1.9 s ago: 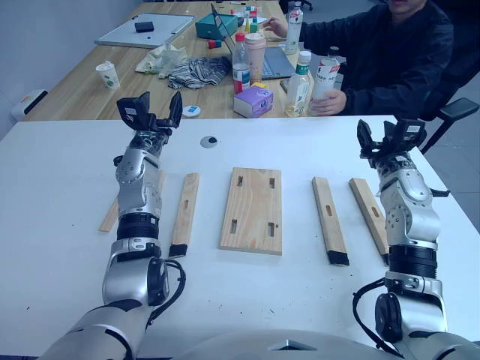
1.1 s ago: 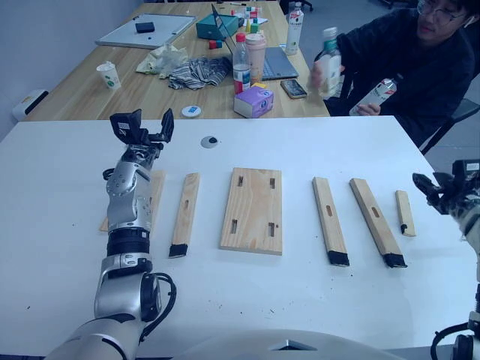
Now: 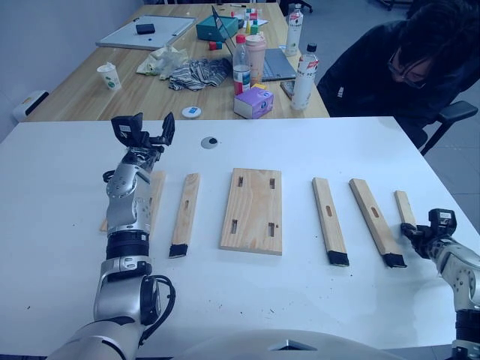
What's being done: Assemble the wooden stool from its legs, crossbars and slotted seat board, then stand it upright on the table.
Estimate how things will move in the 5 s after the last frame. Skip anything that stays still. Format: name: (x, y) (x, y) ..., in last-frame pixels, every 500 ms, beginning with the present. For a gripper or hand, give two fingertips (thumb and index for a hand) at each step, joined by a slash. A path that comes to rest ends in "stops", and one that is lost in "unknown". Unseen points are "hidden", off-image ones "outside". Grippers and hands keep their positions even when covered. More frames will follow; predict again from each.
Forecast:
short wooden crossbar with black tip: (406, 213) (363, 174) (321, 135) (278, 96) (264, 114) (265, 112) (262, 112) (220, 116) (182, 136) (173, 173) (167, 177)
tea bottle with green neck: hidden hidden hidden hidden (331, 124) hidden (392, 63) (338, 91) (318, 85) stops
water bottle with red cap: (241, 65) (241, 65) (241, 65) (241, 65) (241, 65) (241, 65) (241, 65) (241, 65) (241, 65) (251, 56) (296, 7)
left gripper: (141, 113)/(172, 112) (180, 103)/(206, 101) (220, 92)/(241, 90) (259, 81)/(275, 78) (258, 79)/(270, 75) (262, 87)/(269, 83) (258, 88)/(264, 84) (214, 94)/(221, 91) (176, 119)/(183, 115) (168, 156)/(176, 153) (163, 160)/(170, 158)
right gripper: (401, 224)/(412, 225) (362, 191)/(374, 188) (324, 158)/(337, 151) (285, 125)/(299, 113) (271, 141)/(285, 128) (272, 139)/(286, 128) (272, 139)/(287, 127) (292, 140)/(318, 121) (329, 145)/(357, 131) (334, 154)/(362, 141) (335, 160)/(362, 149)
hand on the right: outside outside outside outside (344, 103)/(345, 114) outside (411, 42)/(399, 57) (347, 73)/(338, 77) (336, 37)/(327, 29) (245, 40)/(236, 40) outside

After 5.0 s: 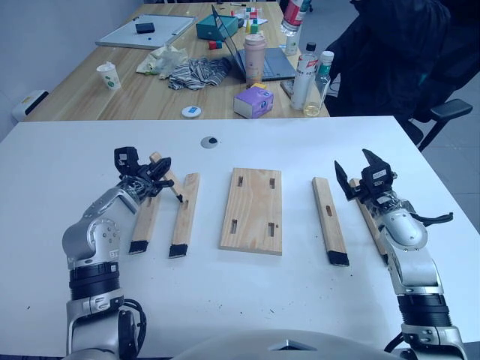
short wooden crossbar with black tip: (167, 177) (169, 183) (164, 186) (159, 183) (161, 181) (171, 182) (186, 183) (180, 184) (180, 184) (184, 158) (193, 94)
slotted wooden leg with black tip: (185, 214) (183, 215) (179, 215) (169, 206) (168, 204) (175, 205) (189, 207) (187, 208) (187, 208) (197, 183) (224, 120)
water bottle with red cap: (296, 7) (317, 20) (324, 48) (338, 92) hidden hidden hidden hidden hidden hidden hidden
left gripper: (163, 160)/(170, 158) (164, 166)/(171, 164) (158, 170)/(165, 167) (156, 166)/(162, 164) (159, 165)/(166, 162) (170, 165)/(177, 163) (187, 172)/(194, 173) (182, 197)/(192, 201) (176, 208)/(189, 215) (182, 193)/(196, 201) (205, 140)/(219, 145)
right gripper: (335, 160)/(362, 149) (331, 163)/(358, 151) (324, 168)/(349, 155) (320, 169)/(344, 155) (319, 168)/(343, 155) (319, 168)/(343, 154) (319, 169)/(343, 155) (318, 171)/(342, 157) (320, 178)/(344, 165) (324, 167)/(347, 158) (332, 130)/(353, 130)
hand on the right: outside (339, 2)/(332, 1) (335, 26)/(326, 22) (348, 72)/(340, 73) outside outside outside outside outside outside (323, 81)/(314, 94)

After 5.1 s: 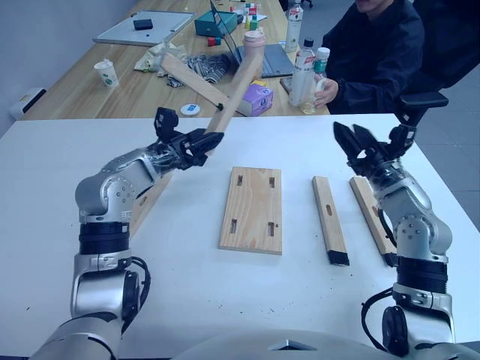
short wooden crossbar with black tip: (195, 81) (240, 100) (245, 102) (243, 106) (245, 110) (268, 191) (290, 213) (293, 213) (293, 213) (293, 213) (298, 212)
slotted wooden leg with black tip: (229, 107) (279, 123) (286, 125) (283, 130) (283, 134) (292, 172) (302, 174) (294, 156) (296, 162) (306, 185) (311, 194)
white-labelled bottle with black cap: (301, 74) (270, 60) stops
tea bottle with green neck: (314, 82) (267, 73) stops
white-labelled bottle with pale cap: (294, 29) (294, 29) (294, 29) (294, 29) (282, 24) stops
black smartphone: (293, 88) (293, 88) (310, 65) (299, 59) stops
left gripper: (210, 130)/(223, 134) (255, 149)/(266, 151) (258, 152)/(270, 155) (257, 156)/(268, 159) (254, 157)/(265, 160) (225, 173)/(233, 175) (216, 176)/(223, 179) (240, 176)/(246, 180) (248, 175)/(254, 180) (243, 175)/(251, 178) (243, 175)/(250, 177)
right gripper: (334, 122)/(354, 124) (283, 131)/(287, 119) (276, 147)/(279, 119) (277, 134)/(277, 122) (277, 135)/(277, 125) (285, 171)/(279, 176) (294, 174)/(288, 181) (283, 157)/(280, 161) (283, 162)/(280, 169) (291, 183)/(287, 195) (298, 193)/(292, 208)
hand on the left: outside outside (304, 43)/(299, 38) (300, 39)/(289, 34) (302, 29)/(297, 16) (296, 46)/(290, 43) (295, 51)/(288, 52) stops
hand on the right: (323, 81)/(314, 94) (289, 79)/(281, 83) (315, 61)/(309, 66) (297, 54)/(291, 60) (300, 56)/(293, 64) stops

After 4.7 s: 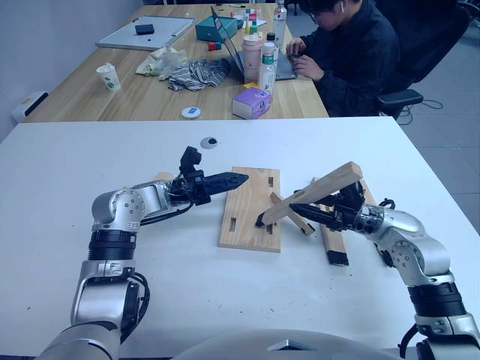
short wooden crossbar with black tip: (293, 213) (300, 211) (307, 209) (307, 209) (307, 209) (307, 209) (307, 209) (308, 209) (315, 208) (323, 176) (324, 67)
slotted wooden leg with black tip: (310, 194) (312, 194) (315, 194) (302, 191) (293, 191) stops
slotted wooden leg with black tip: (330, 221) (330, 221) (330, 221) (330, 221) (330, 221) (330, 221) (330, 221) (331, 220) (340, 220) (353, 216) (353, 216)
left gripper: (241, 175)/(249, 177) (244, 176)/(251, 178) (246, 177)/(253, 178) (249, 180)/(257, 181) (247, 179)/(255, 181) (237, 172)/(245, 173) (233, 170)/(241, 172) (236, 171)/(244, 173) (235, 172)/(243, 173) (232, 164)/(239, 164) (267, 95)/(299, 107)
right gripper: (295, 192)/(289, 205) (300, 194)/(293, 209) (306, 196)/(297, 212) (292, 190)/(286, 210) (288, 187)/(279, 211) (307, 206)/(299, 229) (312, 187)/(296, 205) (305, 189)/(293, 205) (307, 191)/(299, 201) (321, 164)/(316, 169) (331, 31)/(324, 31)
hand on the right: (298, 58)/(293, 65) (298, 59)/(293, 66) (299, 60)/(293, 68) (295, 61)/(288, 68) (294, 63)/(287, 70) (299, 56)/(292, 64) (300, 56)/(293, 64) (300, 56)/(293, 65) (308, 58)/(291, 65) outside outside

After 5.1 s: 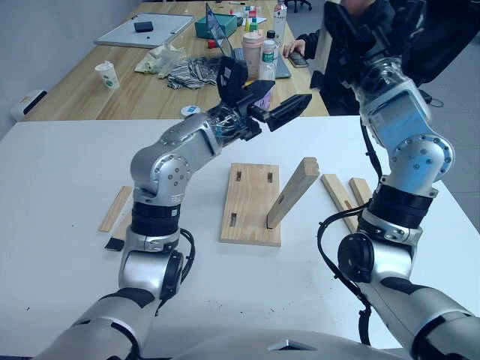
short wooden crossbar with black tip: (324, 45) (313, 46) (301, 47) (297, 51) (264, 79) (277, 97) (280, 104) (322, 90) (374, 116) (403, 181) (397, 197)
white-labelled bottle with pale cap: (280, 22) (280, 22) (280, 22) (280, 22) (280, 22) (280, 22) (280, 22) (280, 22) (280, 22) (280, 23) (297, 17)
left gripper: (275, 81)/(311, 95) (289, 85)/(313, 93) (303, 88)/(316, 92) (297, 90)/(310, 93) (271, 113)/(282, 115) (279, 133)/(289, 136) (283, 137)/(293, 141) (277, 134)/(286, 139) (256, 122)/(266, 127) (236, 114)/(248, 117) (240, 122)/(252, 125)
right gripper: (333, 4)/(325, 3) (318, 14)/(311, 11) (304, 24)/(297, 20) (299, 29)/(292, 25) (307, 74)/(311, 58) (284, 98)/(273, 71) (269, 86)/(265, 74) (315, 67)/(310, 65) (377, 94)/(369, 97) (410, 164)/(402, 164) (404, 180)/(396, 180)
hand on the left: (292, 51)/(285, 56) (291, 52)/(285, 57) (291, 52)/(285, 57) (292, 52)/(286, 57) (301, 56)/(289, 57) (304, 58)/(293, 56) (303, 55)/(291, 56) (323, 34)/(314, 29) (338, 18)/(332, 8) outside (301, 26)/(292, 23)

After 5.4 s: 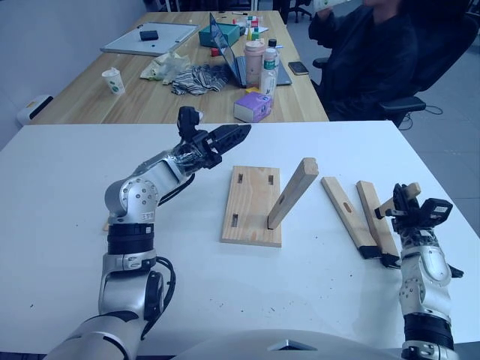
short wooden crossbar with black tip: (397, 201) (396, 198) (399, 198) (400, 201) (401, 203) (403, 203) (408, 181) (355, 56) (292, 72) (288, 72) (283, 71)
slotted wooden leg with black tip: (378, 223) (380, 223) (383, 222) (382, 224) (381, 226) (383, 227) (390, 204) (321, 94) (263, 111) (256, 110) (248, 109)
white-labelled bottle with pale cap: (330, 2) hidden hidden hidden (293, 28) (287, 29) (287, 28) (286, 25) (288, 25) (294, 24) (299, 24)
left gripper: (239, 124)/(251, 126) (239, 126)/(250, 126) (238, 124)/(249, 125) (232, 121)/(243, 121) (227, 117)/(237, 117) (224, 119)/(234, 119) (220, 119)/(229, 119) (235, 101)/(247, 101) (251, 133)/(261, 133) (248, 121)/(257, 119) (244, 109)/(253, 106)
right gripper: (404, 184)/(397, 184) (400, 181)/(393, 181) (403, 181)/(396, 181) (399, 200)/(381, 200) (395, 219)/(367, 219) (391, 230)/(372, 229) (395, 209)/(379, 210) (335, 99)/(317, 110) (281, 115)/(265, 129) (275, 116)/(260, 128) (269, 117)/(256, 128)
hand on the left: (329, 9)/(319, 5) outside outside outside (297, 37)/(286, 34) (292, 39)/(282, 39) (291, 38)/(281, 38) (290, 34)/(281, 34) (293, 34)/(283, 34) (295, 30)/(286, 32) (298, 26)/(288, 29)

